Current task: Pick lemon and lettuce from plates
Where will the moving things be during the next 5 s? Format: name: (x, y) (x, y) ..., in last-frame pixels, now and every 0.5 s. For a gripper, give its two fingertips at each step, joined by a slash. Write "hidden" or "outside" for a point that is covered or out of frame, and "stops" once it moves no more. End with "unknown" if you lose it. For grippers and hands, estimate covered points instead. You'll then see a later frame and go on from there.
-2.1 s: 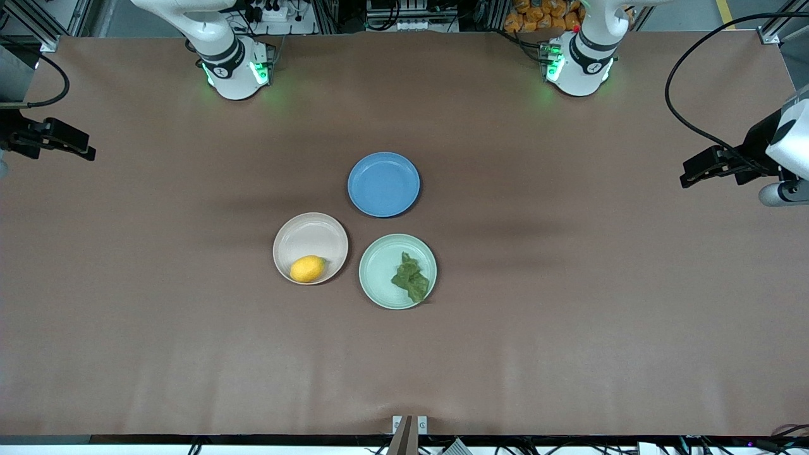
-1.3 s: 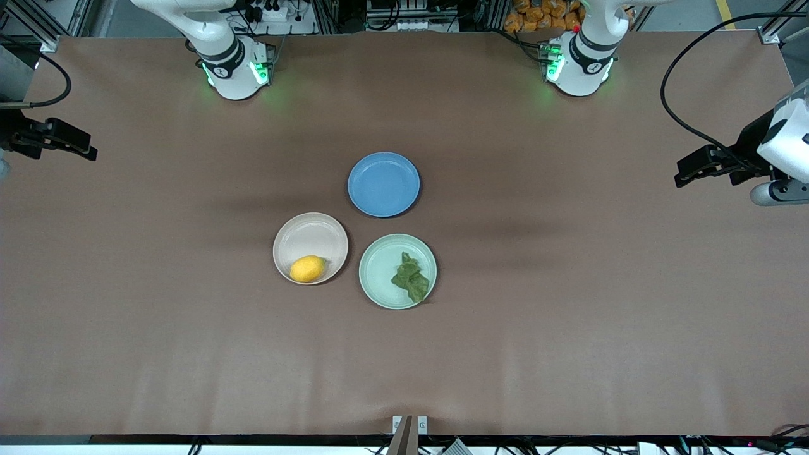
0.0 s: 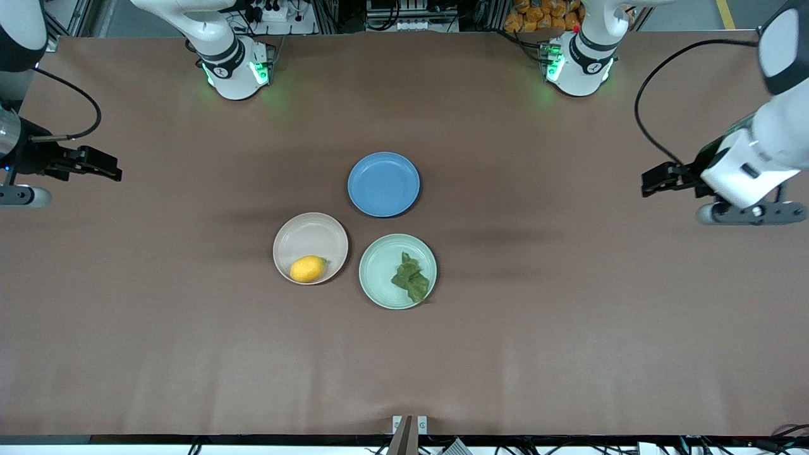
robot's left gripper: (645, 194)/(695, 193) (610, 211)/(657, 213) (547, 231)/(590, 231) (497, 247)/(536, 246) (461, 256)/(498, 253) (427, 266)/(462, 260) (416, 270)/(449, 263) (408, 274)/(439, 266) (403, 279)/(433, 270) (399, 283)/(429, 273) (402, 288)/(427, 279)
robot's right gripper: (71, 176)/(119, 176) (106, 189)/(153, 191) (136, 195)/(179, 204) (160, 198)/(200, 213) (198, 210)/(232, 231) (217, 221)/(243, 249) (258, 234)/(281, 262) (270, 246)/(291, 274) (283, 251)/(303, 278) (290, 252)/(309, 279) (296, 253)/(315, 279)

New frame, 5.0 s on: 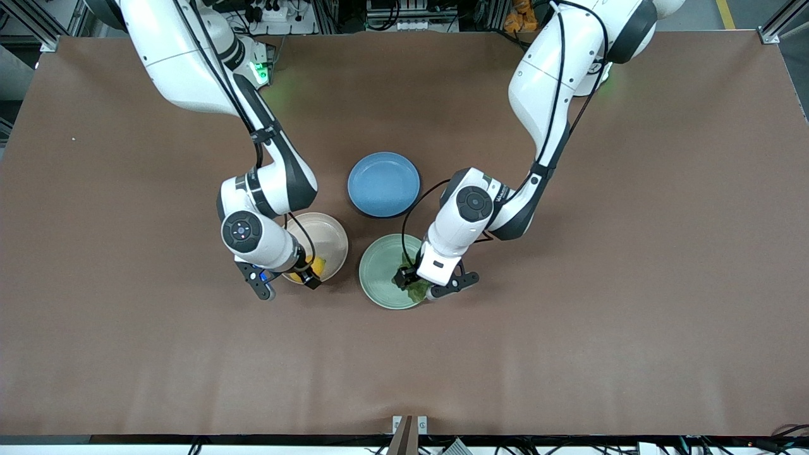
yellow lemon: (307, 268) (305, 269) (302, 270) (289, 269) (276, 268) (233, 266) (180, 265) (163, 266) (148, 266) stops
green lettuce leaf: (410, 278) (410, 278) (410, 278) (411, 279) (413, 279) (431, 276) (447, 271) (483, 265) (520, 260) (548, 257) (564, 258)
robot's left gripper: (403, 288)/(427, 279) (407, 288)/(421, 283) (408, 288)/(418, 283) (413, 286)/(414, 285) (414, 288)/(415, 287) (428, 283)/(429, 283) (449, 277)/(449, 277) (481, 273)/(482, 273) (525, 266)/(526, 266) (551, 264)/(552, 264) (564, 264)/(565, 264)
robot's right gripper: (296, 253)/(316, 279) (297, 253)/(316, 277) (299, 257)/(313, 275) (290, 258)/(304, 276) (269, 255)/(284, 274) (232, 257)/(250, 274) (169, 257)/(191, 270) (113, 260)/(138, 266) (125, 265)/(149, 268) (122, 260)/(152, 265) (113, 250)/(148, 255)

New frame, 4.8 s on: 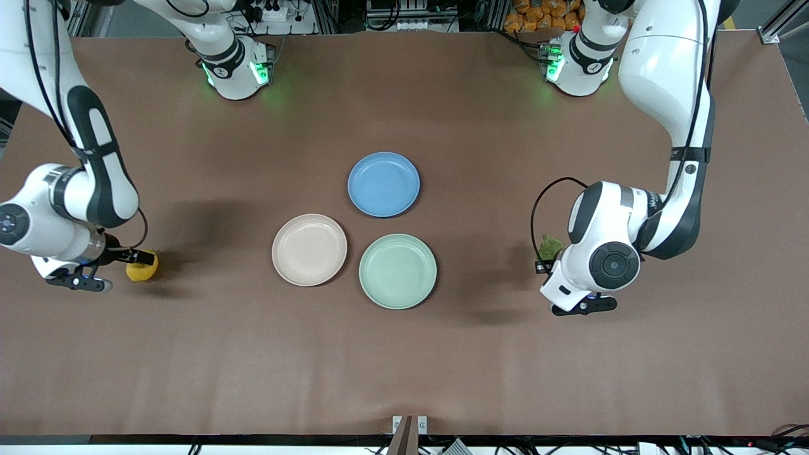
green lettuce leaf: (555, 258) (572, 258) (571, 265) (564, 271) stops
robot's left gripper: (556, 265)/(557, 265) (576, 265)/(576, 265) (579, 268)/(598, 268) (577, 270)/(616, 270) (586, 273)/(626, 273) (596, 275)/(637, 273) (608, 276)/(650, 272) (625, 254)/(671, 250) (638, 229)/(687, 226) (653, 208)/(705, 206) (673, 194)/(728, 191)
robot's right gripper: (116, 256)/(149, 261) (108, 242)/(144, 246) (112, 217)/(147, 220) (105, 204)/(142, 207) (88, 194)/(126, 198) (51, 174)/(94, 178) outside/(50, 159) outside outside/(17, 129) outside/(38, 171) outside/(34, 171)

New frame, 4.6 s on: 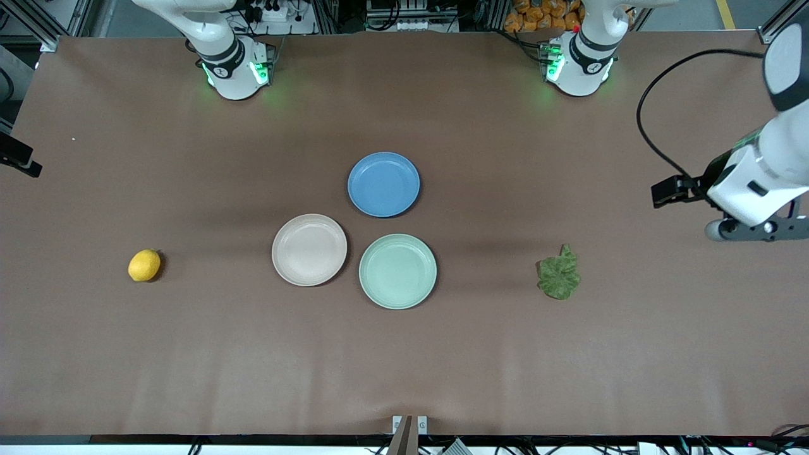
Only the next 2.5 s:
robot's left gripper: (656, 205)/(708, 203) (676, 193)/(731, 190) (677, 190)/(732, 187) (688, 194)/(741, 192) (690, 188)/(744, 187) (679, 185)/(734, 185)

